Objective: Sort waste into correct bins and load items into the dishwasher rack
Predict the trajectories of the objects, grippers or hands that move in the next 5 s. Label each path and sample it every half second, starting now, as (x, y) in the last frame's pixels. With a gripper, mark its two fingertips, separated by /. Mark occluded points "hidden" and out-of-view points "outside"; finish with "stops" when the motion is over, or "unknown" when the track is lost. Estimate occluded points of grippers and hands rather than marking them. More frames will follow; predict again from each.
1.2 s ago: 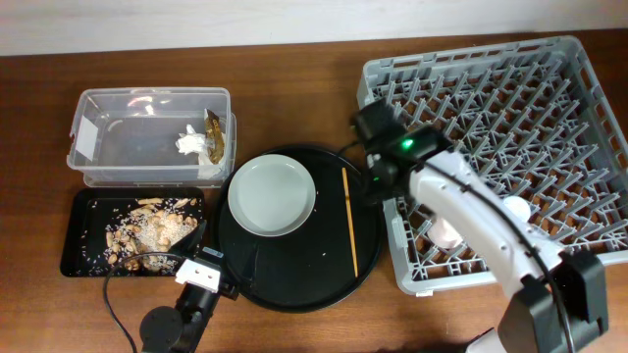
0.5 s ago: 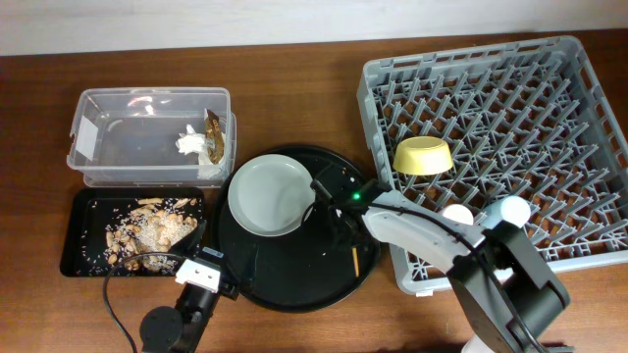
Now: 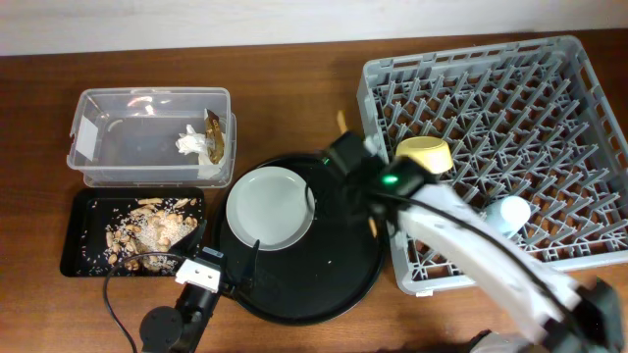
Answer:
wooden chopstick: (357, 174) (377, 189) (397, 205) (401, 208) stops
pale grey plate: (270, 208) (270, 208) (270, 208) (270, 210) (333, 165) (432, 121) (486, 131) stops
robot's right gripper: (366, 199)/(366, 198) (398, 177)/(420, 171) (318, 194)/(346, 190) (312, 217)/(320, 217) (342, 182)/(342, 182) (521, 122)/(521, 122) (518, 131)/(525, 131) (420, 148)/(485, 140) (401, 233)/(458, 193) (444, 212)/(505, 194) (430, 226)/(483, 213)

